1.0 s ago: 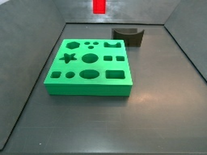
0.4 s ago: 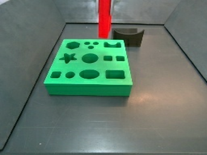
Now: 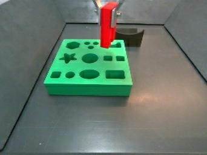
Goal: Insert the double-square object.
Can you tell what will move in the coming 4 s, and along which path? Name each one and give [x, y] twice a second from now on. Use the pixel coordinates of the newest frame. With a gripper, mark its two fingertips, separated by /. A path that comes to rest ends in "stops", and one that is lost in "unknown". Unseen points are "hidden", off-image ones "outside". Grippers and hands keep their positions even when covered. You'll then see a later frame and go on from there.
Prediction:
red double-square peg: [109, 25] [118, 33] [125, 39] [122, 41] [117, 41] [120, 42] [119, 43] [116, 47] [115, 55]
gripper: [114, 26]/[100, 24] [122, 35]/[110, 31] [126, 40]/[116, 36] [118, 44]/[113, 38] [112, 44]/[110, 38] [113, 44]/[112, 38] [111, 44]/[112, 38] [109, 51]/[109, 44] [108, 58]/[108, 52]

